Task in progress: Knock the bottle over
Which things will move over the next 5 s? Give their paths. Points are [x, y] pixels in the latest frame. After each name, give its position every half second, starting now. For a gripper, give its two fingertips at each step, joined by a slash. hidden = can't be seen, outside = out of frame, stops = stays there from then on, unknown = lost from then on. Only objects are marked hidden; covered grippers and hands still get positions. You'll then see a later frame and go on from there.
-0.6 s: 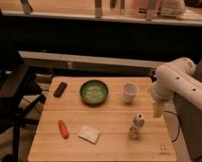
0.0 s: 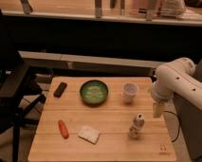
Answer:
robot's right gripper: [156, 117]/[150, 95] [156, 117]/[150, 95] [156, 117]/[150, 95] [155, 118]/[149, 96] [154, 119]/[148, 96] [153, 120]/[147, 98] [153, 121]/[146, 98] [152, 121]/[145, 100] [152, 121]/[145, 101] [151, 121]/[145, 103] [149, 121]/[144, 106]

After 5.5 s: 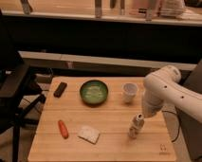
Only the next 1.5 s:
clear plastic bottle: [136, 127] [133, 129] [118, 132] [105, 134]
robot's right gripper: [144, 119]/[142, 114] [139, 121]/[139, 119] [131, 120]/[130, 119] [132, 123]/[131, 121]

